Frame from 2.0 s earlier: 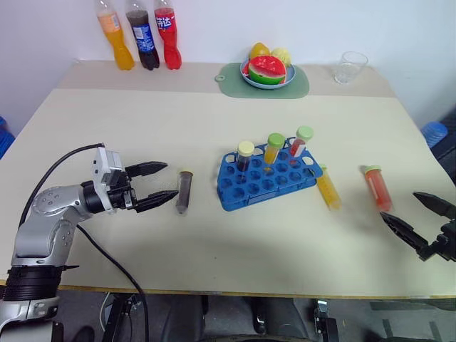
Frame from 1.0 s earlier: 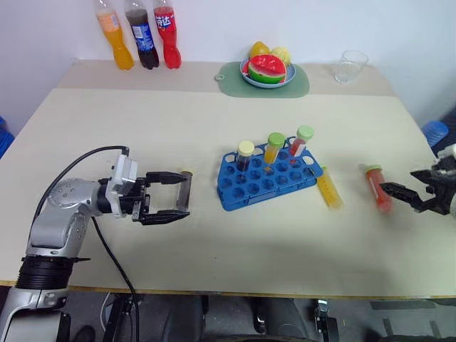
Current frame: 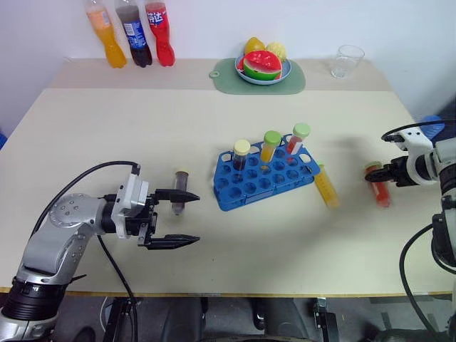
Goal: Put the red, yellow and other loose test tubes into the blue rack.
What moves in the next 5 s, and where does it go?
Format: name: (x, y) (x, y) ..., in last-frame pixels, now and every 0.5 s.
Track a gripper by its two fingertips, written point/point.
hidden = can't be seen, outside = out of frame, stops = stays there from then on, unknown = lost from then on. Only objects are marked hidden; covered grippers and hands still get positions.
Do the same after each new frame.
red test tube with green cap: (378, 185) (376, 170) (342, 136) (316, 139) (311, 148) (309, 157) (308, 168) (310, 173) (310, 173) (306, 163) (306, 157)
red test tube with white label: (295, 140) (295, 140) (295, 140) (295, 140) (293, 140) (291, 140) (296, 145) (299, 150) (299, 150) (289, 141) (289, 138)
left gripper: (200, 198)/(200, 239) (202, 194)/(202, 234) (213, 184)/(214, 222) (215, 175)/(219, 211) (215, 174)/(222, 209) (215, 170)/(224, 204) (219, 172)/(229, 205) stops
right gripper: (364, 178)/(372, 172) (362, 165)/(370, 161) (331, 127)/(351, 125) (306, 129)/(326, 127) (298, 138)/(321, 137) (292, 145)/(318, 145) (301, 168)/(329, 157) (325, 184)/(345, 169) (296, 176)/(314, 153) (280, 162)/(294, 144) (281, 161)/(294, 142)

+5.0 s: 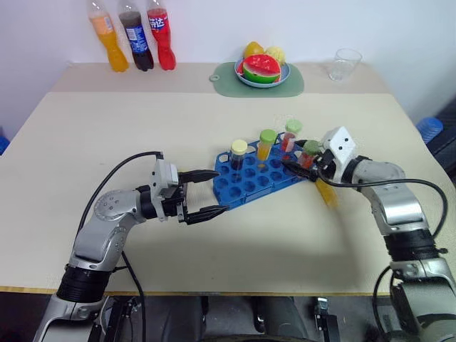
red test tube with green cap: (306, 157) (306, 157) (306, 157) (306, 157) (305, 157) (323, 162) (315, 160) (306, 158) stops
yellow test tube with green cap: (323, 186) (323, 186) (323, 186) (323, 185) (331, 183) (358, 208) (324, 189) (279, 157) (276, 159) (273, 161) (278, 167)
dark test tube with cream cap: (180, 193) (180, 193) (180, 193) (180, 193) (178, 193) (191, 190) (186, 191) (181, 192) stops
blue test tube rack: (261, 172) (261, 172) (261, 172) (261, 172) (260, 172) (275, 174) (268, 173) (261, 172) stops
dark test tube with cream cap: (237, 156) (237, 156) (237, 156) (237, 156) (236, 156) (252, 157) (244, 157) (237, 157) stops
yellow test tube with green cap: (264, 147) (264, 147) (264, 147) (264, 147) (263, 147) (280, 149) (272, 149) (264, 148) stops
red test tube with white label: (289, 138) (290, 138) (290, 138) (291, 138) (289, 138) (308, 141) (299, 140) (290, 139) stops
left gripper: (220, 173)/(230, 207) (224, 174)/(233, 208) (227, 176)/(236, 209) (228, 180)/(237, 213) (227, 182)/(237, 216) (228, 180)/(237, 214) (226, 176)/(234, 209) (224, 172)/(232, 206) (222, 172)/(230, 205) (219, 171)/(228, 204) (211, 160)/(225, 189)
right gripper: (281, 161)/(294, 142) (294, 165)/(304, 152) (306, 169)/(313, 163) (313, 182)/(318, 177) (314, 176)/(321, 170) (340, 206)/(348, 194) (309, 184)/(322, 174) (268, 147)/(287, 141) (266, 149)/(285, 144) (264, 151)/(283, 148) (262, 154)/(286, 140)

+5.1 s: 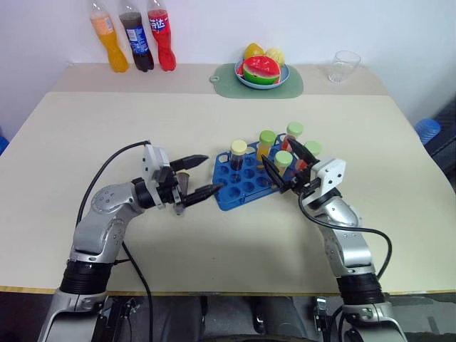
dark test tube with cream cap: (181, 192) (181, 192) (181, 192) (185, 191) (187, 190) (198, 175) (245, 141) (258, 161) (262, 168) (258, 167) (257, 169)
left gripper: (209, 157)/(224, 185) (161, 157)/(186, 165) (178, 177)/(183, 182) (192, 176)/(194, 185) (192, 176)/(189, 183) (206, 161)/(211, 167) (249, 124)/(256, 136) (263, 147)/(269, 160) (267, 156)/(273, 169) (262, 155)/(269, 168) (260, 158)/(268, 170)
right gripper: (261, 155)/(286, 138) (281, 194)/(301, 169) (281, 196)/(296, 165) (279, 199)/(293, 168) (279, 199)/(295, 169) (283, 194)/(302, 166) (294, 204)/(317, 181) (303, 209)/(329, 189) (308, 210)/(335, 191) (307, 207)/(335, 188) (307, 206)/(335, 187)

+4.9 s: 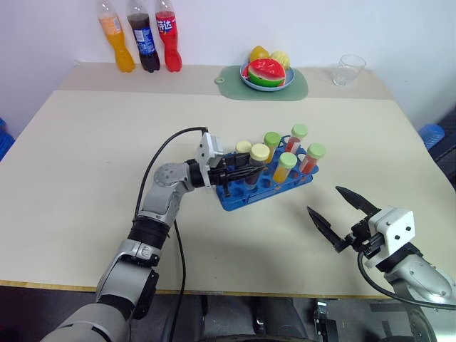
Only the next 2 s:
dark test tube with cream cap: (256, 166) (260, 180) (255, 182) stops
left gripper: (259, 155)/(267, 167) (264, 172)/(270, 185) (260, 162)/(270, 190) (211, 162)/(225, 188) (180, 168)/(199, 188)
right gripper: (307, 206)/(335, 187) (307, 205)/(335, 186) (307, 206)/(336, 187) (312, 201)/(338, 181) (321, 198)/(346, 179)

